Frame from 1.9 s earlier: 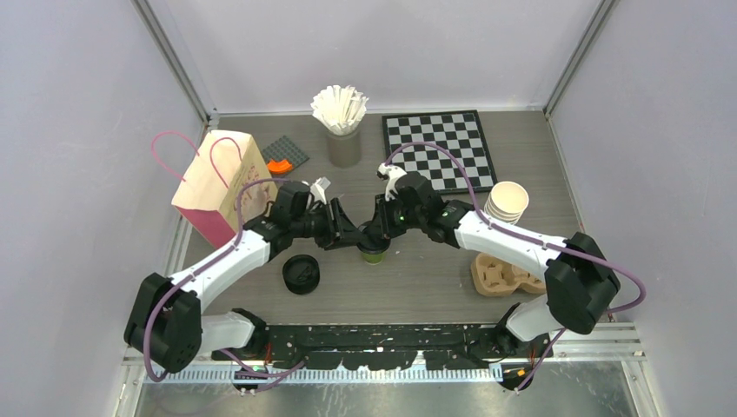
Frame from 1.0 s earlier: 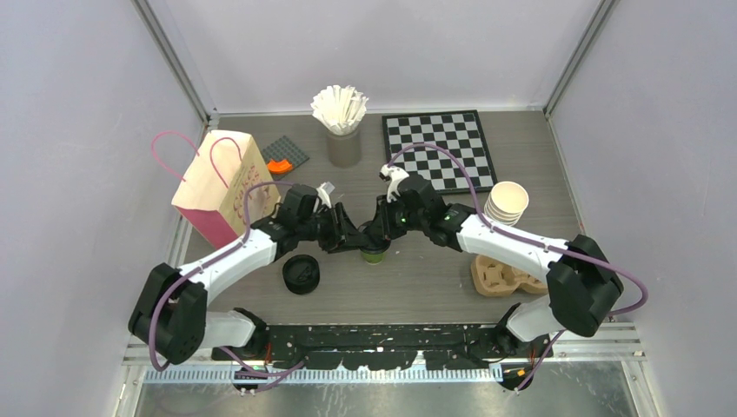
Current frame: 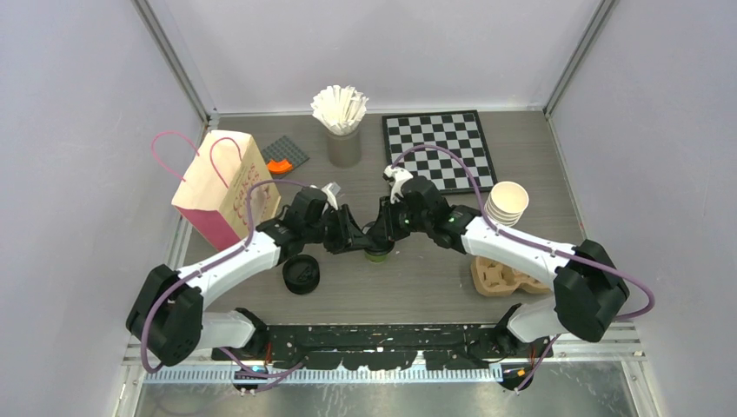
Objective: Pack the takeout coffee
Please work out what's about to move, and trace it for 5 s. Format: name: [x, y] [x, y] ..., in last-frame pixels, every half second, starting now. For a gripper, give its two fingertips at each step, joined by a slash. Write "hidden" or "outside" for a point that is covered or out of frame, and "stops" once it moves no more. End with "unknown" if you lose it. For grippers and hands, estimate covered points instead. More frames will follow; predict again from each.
robot's left gripper: [362, 247]/[370, 243] [353, 247]/[363, 243] [347, 243]/[358, 239] [353, 231]/[364, 227] [357, 232]/[368, 228] [358, 231]/[369, 228] [358, 231]/[369, 228] [359, 231]/[369, 229] [360, 231]/[370, 229] [360, 228]/[371, 225] [346, 218]/[364, 214]
robot's right gripper: [372, 233]/[377, 231] [373, 236]/[378, 234] [373, 238]/[380, 236] [376, 248]/[384, 239] [372, 251]/[377, 244] [368, 251]/[372, 245] [367, 251]/[371, 247] [368, 252]/[372, 249] [365, 252]/[369, 251] [363, 248]/[372, 244] [376, 241]/[396, 231]

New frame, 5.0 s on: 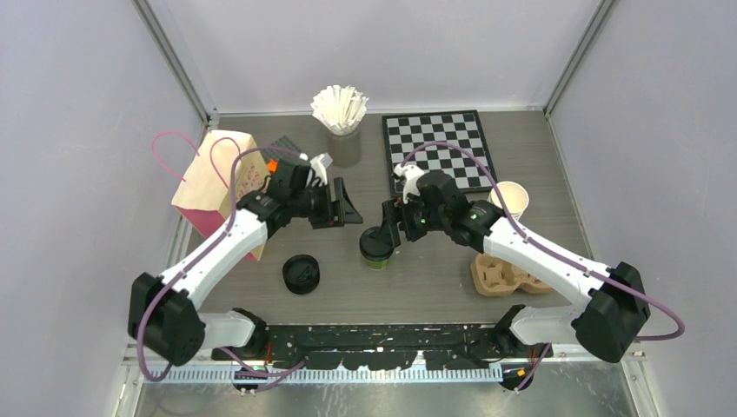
green cup with black lid: [377, 248] [377, 248] [377, 248] [376, 248] [375, 247] [375, 245] [373, 241] [371, 221] [372, 185] stops
robot's left gripper: [344, 224]/[361, 220] [355, 261]/[372, 252] [364, 260]/[376, 250] [366, 259]/[374, 252] [366, 258]/[373, 252] [366, 256]/[373, 250] [349, 250]/[363, 244] [336, 250]/[352, 247] [333, 252]/[351, 252] [326, 252]/[348, 254] [316, 248]/[344, 255]
robot's right gripper: [378, 239]/[399, 228] [375, 234]/[390, 225] [375, 238]/[386, 232] [373, 238]/[384, 233] [374, 238]/[384, 233] [374, 235]/[383, 231] [373, 231]/[383, 228] [373, 209]/[384, 207] [375, 174]/[385, 174] [372, 170]/[392, 169] [378, 161]/[398, 159]

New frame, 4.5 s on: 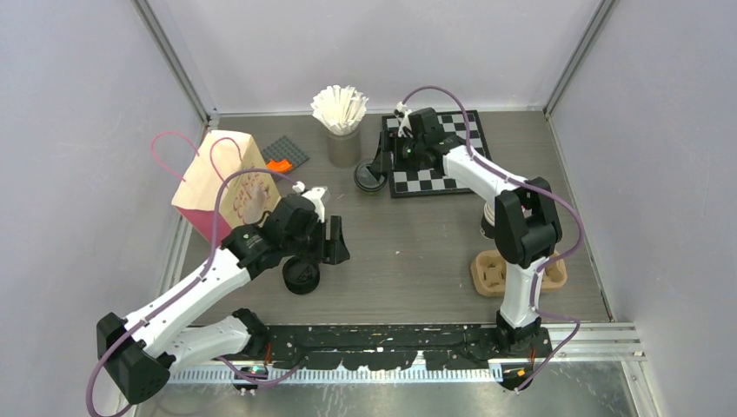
robot's left gripper: [325, 252]/[348, 254] [316, 248]/[344, 255] [332, 238]/[356, 238] [344, 203]/[362, 198] [342, 189]/[359, 184] [333, 191]/[358, 187] [301, 239]/[329, 237] [313, 263]/[325, 263] [313, 266]/[322, 266] [316, 268]/[321, 268] [319, 261]/[320, 261]
robot's right gripper: [372, 169]/[392, 169] [378, 161]/[398, 160] [375, 180]/[392, 180] [371, 187]/[387, 188] [368, 182]/[388, 183] [392, 164]/[418, 163] [436, 190]/[470, 189] [442, 201]/[475, 199] [439, 206]/[471, 202] stops

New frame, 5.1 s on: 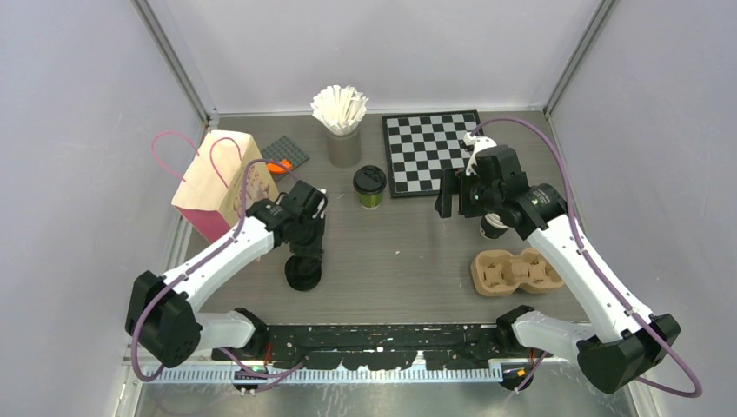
black plastic lid: [303, 271] [315, 256] [324, 246] [325, 248] [323, 251] stops
robot's left gripper: [319, 257]/[320, 257] [322, 253]/[322, 253] [335, 241]/[335, 241] [333, 246]/[334, 246] [332, 250]/[332, 250] stops
robot's right gripper: [437, 206]/[469, 203] [424, 210]/[452, 206] [459, 171]/[494, 172] [480, 193]/[501, 192] [492, 194]/[502, 193] [492, 196]/[498, 195] [498, 197]/[500, 197] [506, 193]/[508, 193] [510, 193]/[511, 192] [500, 189]/[502, 188] [493, 187]/[496, 186]

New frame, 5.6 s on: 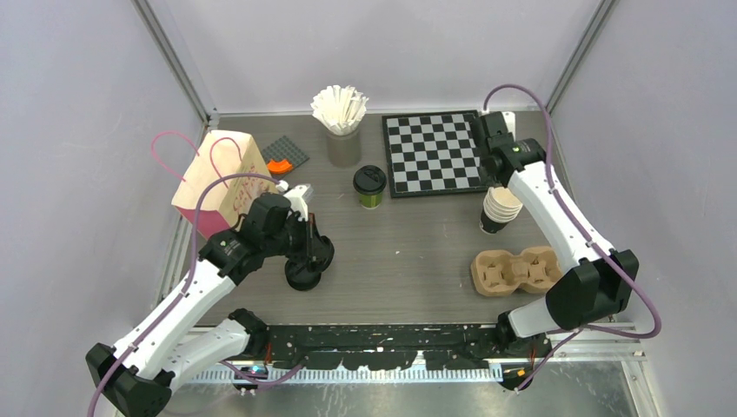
black plastic lid: [320, 252] [321, 253] [321, 253] [321, 253] [322, 253] [317, 251] [311, 248] [300, 245] [311, 246] [335, 247] [350, 247]
white paper cup: [504, 200] [507, 197] [507, 198] [508, 198] [497, 202] [473, 205] [445, 207] hidden [403, 235] stops
robot's left gripper: [329, 252]/[329, 252] [330, 252]/[331, 252] [330, 252]/[331, 252] [329, 253]/[330, 253] [330, 252]/[331, 253] [330, 252]/[330, 252] [320, 247]/[321, 247] [306, 242]/[306, 242] [310, 245]/[311, 245] [337, 244]/[338, 244] [350, 243]/[350, 244]
robot's right gripper: [494, 181]/[505, 181] [491, 176]/[503, 178] [491, 181]/[500, 182] [495, 187]/[498, 187] [481, 193]/[483, 192] [491, 173]/[493, 172] [440, 193]/[442, 193] [397, 234]/[400, 233] [382, 240]/[407, 223] [371, 270]/[383, 235] [361, 269]/[370, 227]

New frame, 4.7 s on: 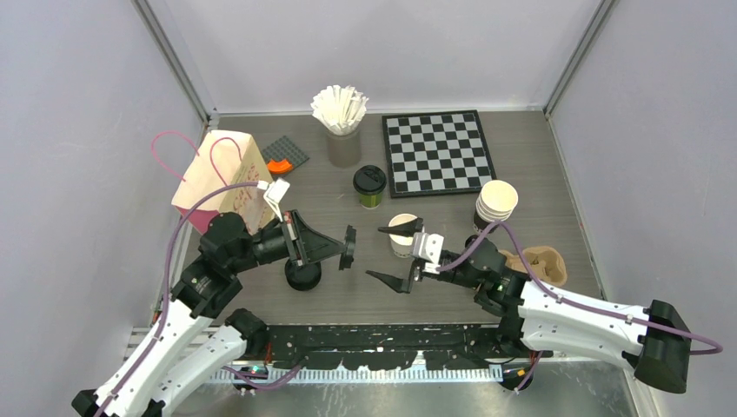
black plastic lid: [348, 247] [352, 247] [354, 247] [354, 247] [354, 247] [356, 246] [375, 223] [398, 217] [407, 216] [407, 223] [407, 229]
robot's left gripper: [346, 244]/[346, 244] [350, 243]/[350, 243] [351, 243]/[351, 243] [351, 242]/[351, 242] [351, 242]/[351, 242] [350, 242]/[350, 242] [337, 239]/[354, 241] [316, 244]/[342, 249] [307, 250]/[333, 259] stops
robot's right gripper: [366, 270]/[377, 229] [358, 269]/[366, 228] [354, 267]/[363, 225] [352, 265]/[361, 223] [350, 266]/[359, 224] [354, 266]/[362, 229] [369, 239]/[389, 212] [394, 226]/[422, 210] [399, 226]/[426, 212] [400, 237]/[425, 222] [398, 240]/[423, 225]

